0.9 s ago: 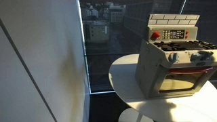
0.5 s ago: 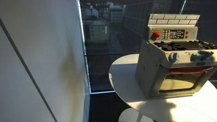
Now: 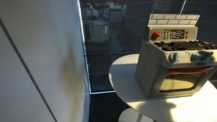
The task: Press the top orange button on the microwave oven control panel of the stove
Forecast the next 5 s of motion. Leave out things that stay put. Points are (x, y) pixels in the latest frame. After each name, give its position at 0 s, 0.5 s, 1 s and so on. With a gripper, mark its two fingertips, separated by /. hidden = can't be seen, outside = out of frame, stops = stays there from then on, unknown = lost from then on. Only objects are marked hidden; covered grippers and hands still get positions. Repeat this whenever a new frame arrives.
black robot gripper: outside outside outside outside outside outside outside (202, 31)/(216, 34) (198, 32)/(213, 34) (193, 32)/(208, 35) (189, 33)/(203, 35)

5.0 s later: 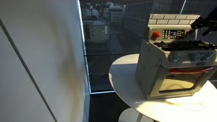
black robot gripper: (189, 33)/(203, 35) (187, 33)/(202, 34) (187, 33)/(202, 35) (187, 33)/(201, 35) (187, 33)/(201, 35) (187, 33)/(201, 35) (187, 33)/(202, 35) (190, 32)/(204, 35) (197, 34)/(212, 36) (202, 35)/(216, 37) outside

